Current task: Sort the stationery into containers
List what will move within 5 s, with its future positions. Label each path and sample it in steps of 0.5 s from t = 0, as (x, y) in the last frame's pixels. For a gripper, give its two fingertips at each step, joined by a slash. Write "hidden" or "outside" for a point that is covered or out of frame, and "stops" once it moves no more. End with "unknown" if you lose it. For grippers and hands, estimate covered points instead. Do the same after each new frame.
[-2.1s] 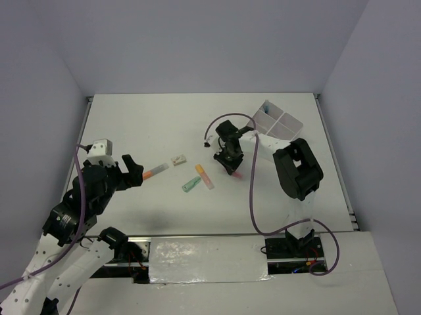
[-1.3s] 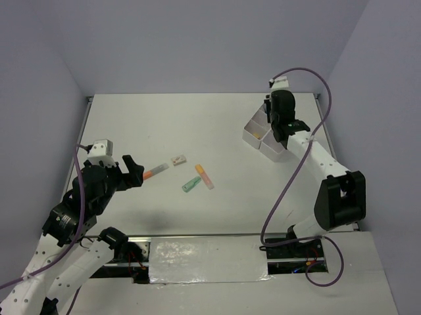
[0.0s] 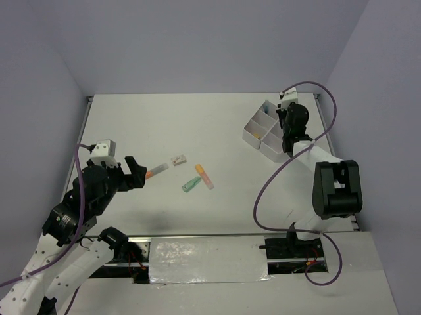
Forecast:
robot's left gripper: (121, 169)/(145, 167) (121, 169)/(145, 168) (119, 169)/(144, 167) (107, 171)/(132, 166) (108, 171)/(133, 166) (109, 171)/(133, 166) (109, 171)/(134, 167) (109, 171)/(133, 167) (111, 170)/(135, 166) stops
robot's right gripper: (287, 114)/(292, 113) (284, 117)/(297, 115) (265, 109)/(287, 107) (199, 142)/(221, 147) (180, 174)/(199, 181) (192, 184)/(196, 185) (184, 182)/(190, 181) (257, 109)/(261, 105) (274, 113)/(278, 109) (285, 120)/(289, 117) (289, 118)/(293, 115)

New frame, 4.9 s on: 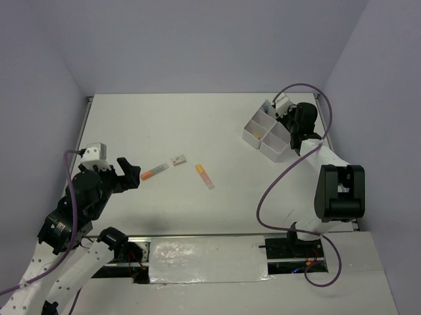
pink highlighter with yellow-orange cap: (205, 177) (205, 177) (205, 177) (205, 177) (205, 177) (203, 176) (204, 178) (204, 179) (218, 174) (250, 147) hidden
robot's left gripper: (114, 169)/(139, 167) (115, 169)/(139, 167) (115, 169)/(140, 167) (108, 172)/(133, 166) (105, 171)/(130, 163) (107, 170)/(132, 164) (107, 170)/(132, 164) (107, 170)/(132, 163) (107, 169)/(132, 163) (108, 169)/(132, 163) (111, 168)/(135, 163)
robot's right gripper: (289, 118)/(293, 115) (287, 118)/(293, 114) (282, 120)/(290, 114) (207, 137)/(226, 128) (195, 175)/(212, 167) (199, 171)/(200, 170) (198, 171)/(199, 171) (198, 173)/(199, 172) (204, 168)/(206, 166) (249, 128)/(251, 127) (271, 113)/(273, 112)

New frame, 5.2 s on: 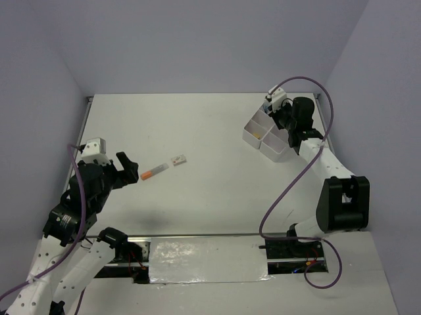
robot's left gripper: (112, 168)/(136, 163) (112, 168)/(136, 164) (113, 168)/(137, 164) (113, 168)/(137, 164) (111, 168)/(135, 164) (108, 175)/(132, 165) (81, 184)/(101, 164) (93, 177)/(116, 163) (94, 176)/(117, 163) (96, 174)/(120, 163) (98, 174)/(122, 163)
robot's right gripper: (273, 113)/(275, 112) (271, 118)/(273, 116) (273, 119)/(274, 118) (271, 125)/(277, 120) (249, 120)/(268, 108) (209, 130)/(228, 119) (159, 169)/(161, 149) (154, 182)/(150, 163) (158, 184)/(154, 167) (157, 188)/(155, 175) (149, 194)/(148, 181)

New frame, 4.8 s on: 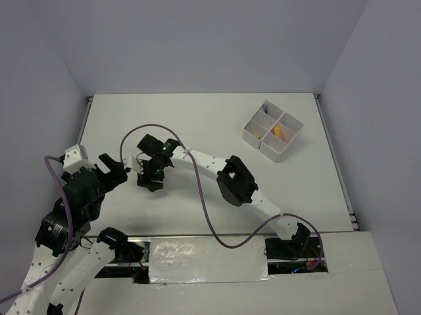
grey highlighter with orange cap: hidden hidden hidden hidden hidden hidden (284, 116) (281, 122) (281, 123) (282, 130) (282, 132)
robot's left gripper: (97, 173)/(121, 163) (99, 174)/(122, 163) (98, 173)/(122, 163) (99, 173)/(122, 163) (101, 173)/(125, 164) (106, 172)/(129, 164) (108, 172)/(132, 164) stops
robot's right gripper: (151, 192)/(150, 179) (143, 194)/(143, 181) (141, 193)/(141, 188) (161, 173)/(163, 168) (225, 108)/(229, 105) (265, 119)/(269, 117) (274, 111)/(278, 109) (272, 118)/(276, 115) (273, 118)/(277, 116) (272, 119)/(279, 115) (223, 111)/(243, 101)

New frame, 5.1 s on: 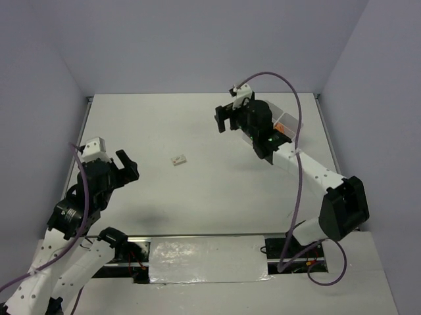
small white eraser: (178, 160) (178, 160) hidden hidden hidden hidden hidden hidden hidden hidden (278, 151)
robot's left gripper: (111, 170)/(135, 163) (124, 170)/(146, 162) (104, 169)/(129, 161) (106, 169)/(131, 163) (106, 169)/(131, 163) (109, 169)/(134, 164) (113, 169)/(138, 166) (113, 169)/(138, 166) (113, 169)/(138, 166) (103, 169)/(128, 161) (82, 172)/(108, 160)
robot's right gripper: (217, 115)/(238, 106) (201, 148)/(221, 143) (166, 164)/(184, 156) (171, 165)/(187, 158) (197, 162)/(207, 157) (273, 136)/(284, 142) (272, 136)/(281, 142) (275, 139)/(284, 145) (272, 138)/(286, 148) (256, 132)/(280, 137) (296, 166)/(322, 167)

